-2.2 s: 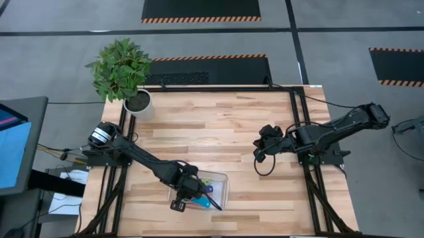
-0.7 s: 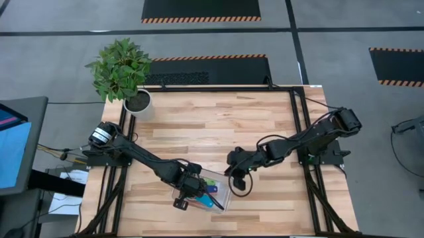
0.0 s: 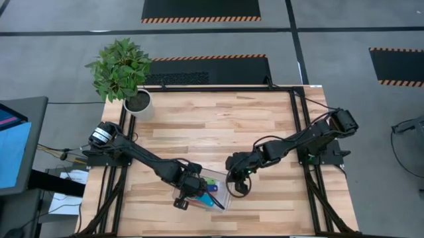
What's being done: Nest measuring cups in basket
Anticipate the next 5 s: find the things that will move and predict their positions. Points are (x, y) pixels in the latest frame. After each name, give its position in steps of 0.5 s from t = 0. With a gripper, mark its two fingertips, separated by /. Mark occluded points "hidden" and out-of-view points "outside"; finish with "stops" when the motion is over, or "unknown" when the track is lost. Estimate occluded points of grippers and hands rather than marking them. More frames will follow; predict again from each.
clear plastic basket: (202, 190) (205, 186) (207, 183) stops
robot's left gripper: (194, 191)/(194, 191) (194, 192)/(194, 192) (194, 192)/(194, 192) (194, 191)/(194, 191) (194, 189)/(194, 189) (192, 184)/(192, 184) (182, 176)/(182, 176) (169, 181)/(169, 181) (171, 190)/(171, 190) (186, 182)/(186, 182) (188, 173)/(188, 173)
robot's right gripper: (227, 180)/(227, 179) (226, 170)/(226, 170) (225, 164)/(225, 164) (223, 163)/(223, 163) (222, 162)/(222, 161) (225, 166)/(225, 165) (216, 175)/(216, 175) (201, 179)/(201, 179) (199, 176)/(199, 175) (199, 171)/(199, 171) (201, 178)/(201, 178)

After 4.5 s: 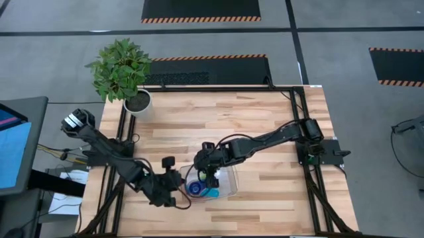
robot's left gripper: (186, 182)/(186, 182) (188, 173)/(188, 173) (189, 177)/(189, 177) (191, 174)/(191, 174) (192, 170)/(192, 170) (194, 169)/(194, 169) (197, 170)/(197, 170) (196, 174)/(196, 174) (196, 174)/(196, 174) (187, 174)/(187, 174) (152, 177)/(152, 177)
robot's right gripper: (199, 171)/(199, 171) (201, 178)/(201, 178) (200, 175)/(200, 175) (205, 173)/(205, 173) (208, 184)/(208, 184) (209, 189)/(209, 188) (208, 191)/(208, 191) (213, 178)/(213, 178) (212, 172)/(212, 172) (219, 172)/(219, 171) (236, 179)/(236, 177)

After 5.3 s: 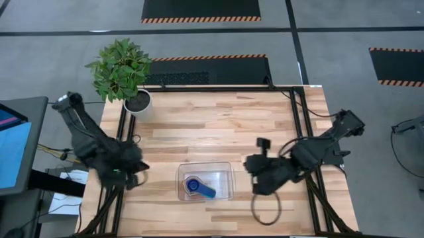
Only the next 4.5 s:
robot's left gripper: (150, 167)/(150, 167) (148, 162)/(148, 162) (154, 152)/(154, 152) (161, 143)/(161, 143) (167, 140)/(167, 140) stops
robot's right gripper: (243, 166)/(243, 165) (258, 171)/(257, 170) (258, 156)/(257, 155) (261, 141)/(261, 140) (265, 130)/(265, 129) (266, 125)/(266, 124) stops

